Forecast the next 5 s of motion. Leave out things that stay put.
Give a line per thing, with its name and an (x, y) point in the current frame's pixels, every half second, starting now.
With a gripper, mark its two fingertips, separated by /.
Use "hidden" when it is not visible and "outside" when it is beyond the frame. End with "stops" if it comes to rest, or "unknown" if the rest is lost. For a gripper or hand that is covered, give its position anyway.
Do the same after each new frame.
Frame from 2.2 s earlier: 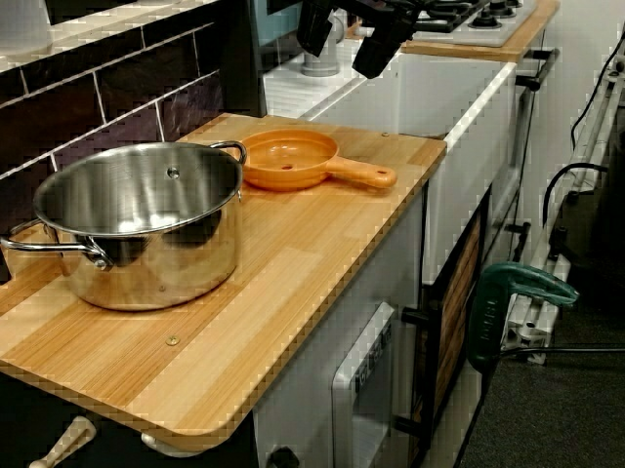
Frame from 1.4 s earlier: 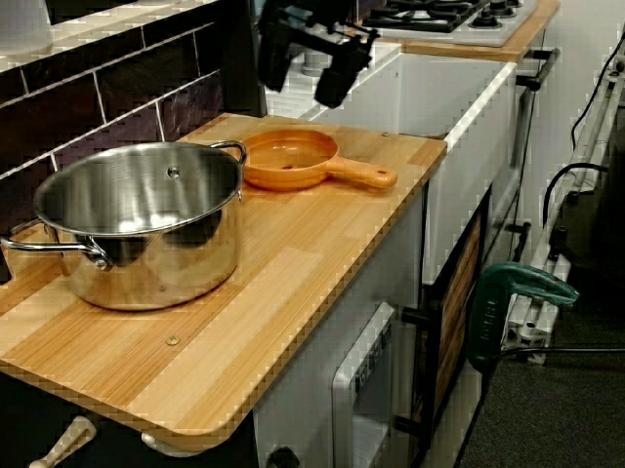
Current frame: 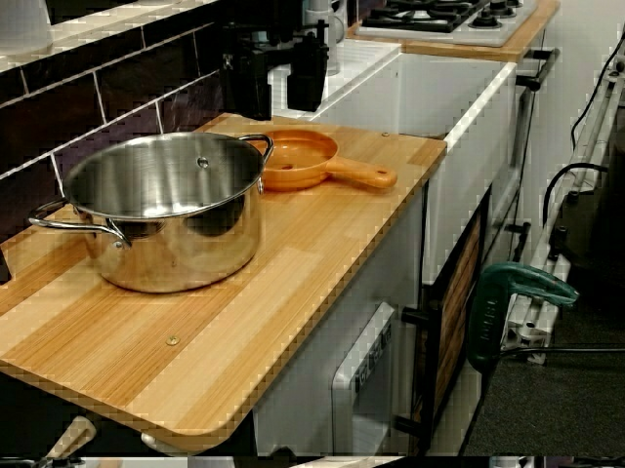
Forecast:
stainless steel pot: (162, 211) (162, 211) (162, 211) (162, 211) (161, 213) (159, 215) (136, 233) (113, 250) stops
black robot gripper: (257, 118)/(304, 109) (260, 127)/(305, 118) (264, 137)/(307, 127) (265, 145)/(307, 135) (256, 148)/(300, 140) (248, 151)/(292, 144) (226, 165)/(271, 152) (208, 178)/(252, 159) (216, 175)/(260, 160) (224, 173)/(267, 160) (230, 175)/(270, 163)

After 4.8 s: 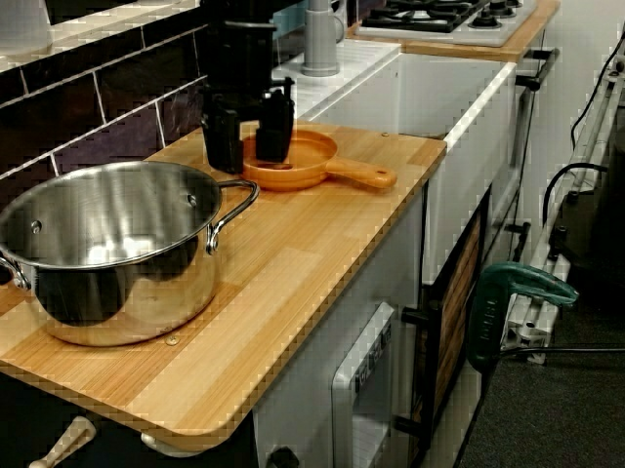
orange toy frying pan: (305, 161) (304, 162) (303, 163) (316, 145) (329, 126) (329, 90) (320, 43) (312, 5) hidden hidden (317, 23)
black robot gripper: (228, 172)/(271, 161) (233, 179)/(267, 166) (237, 187)/(262, 172) (248, 162)/(270, 148) (258, 138)/(278, 125) (257, 99)/(275, 88) (248, 52)/(266, 41) (240, 14)/(258, 4) outside outside outside

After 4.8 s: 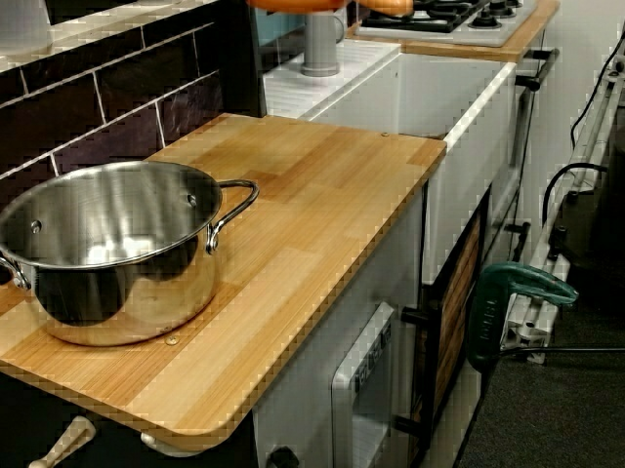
orange toy frying pan: (314, 0) (322, 58) (333, 112) (336, 135) (325, 139) (303, 144) (287, 151) (281, 155) stops
black robot gripper: outside outside (267, 114)/(284, 105) (273, 129)/(291, 124) (265, 130)/(282, 127) (246, 132)/(268, 129) (233, 127)/(278, 133) (236, 123)/(293, 132) (248, 119)/(310, 127) (262, 116)/(327, 125) (285, 123)/(348, 135)

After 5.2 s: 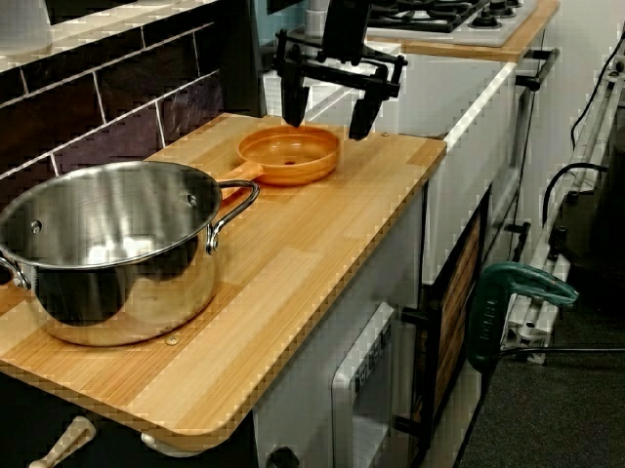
orange toy frying pan: (282, 159) (282, 159) (278, 162) (273, 165) (267, 149) (260, 103) (254, 58) (267, 34) (279, 10) (287, 1) (291, 3)
black robot gripper: (294, 126)/(356, 139) (287, 153)/(348, 165) (295, 159)/(342, 169) (308, 160)/(337, 168) (314, 144)/(332, 150) (310, 101)/(328, 107) (306, 58)/(323, 64) outside outside outside outside

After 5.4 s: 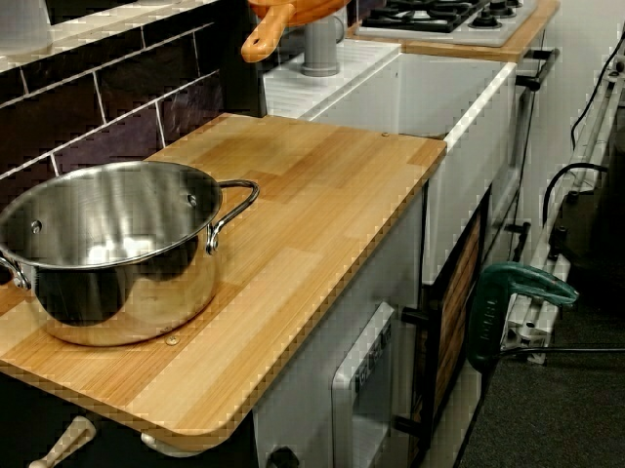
orange toy frying pan: (294, 5) (295, 39) (296, 73) (296, 102) (297, 127) (297, 149) (299, 158) (300, 165) stops
black robot gripper: outside outside (344, 84)/(361, 88) (343, 98)/(361, 103) (342, 123)/(359, 127) (337, 141)/(359, 146) (317, 135)/(365, 140) (302, 133)/(368, 137) (300, 148)/(364, 147) (305, 167)/(366, 162) (315, 188)/(372, 181)

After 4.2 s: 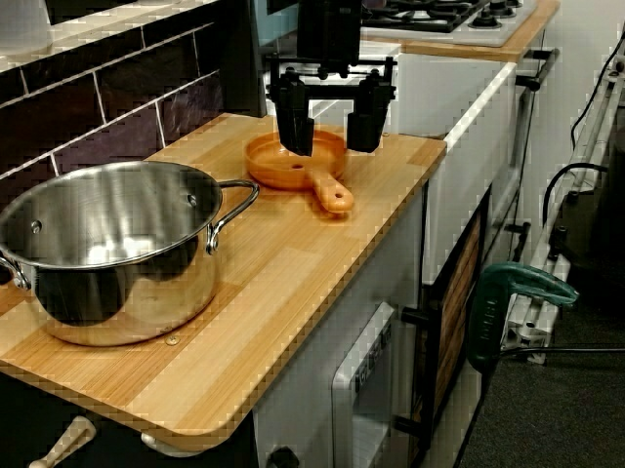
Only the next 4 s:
black robot gripper: (300, 154)/(362, 151) (309, 175)/(369, 170) (318, 196)/(375, 188) (312, 198)/(369, 189) (310, 198)/(361, 190) (316, 197)/(350, 191) (321, 196)/(339, 192) (314, 196)/(351, 188) (308, 195)/(362, 183)

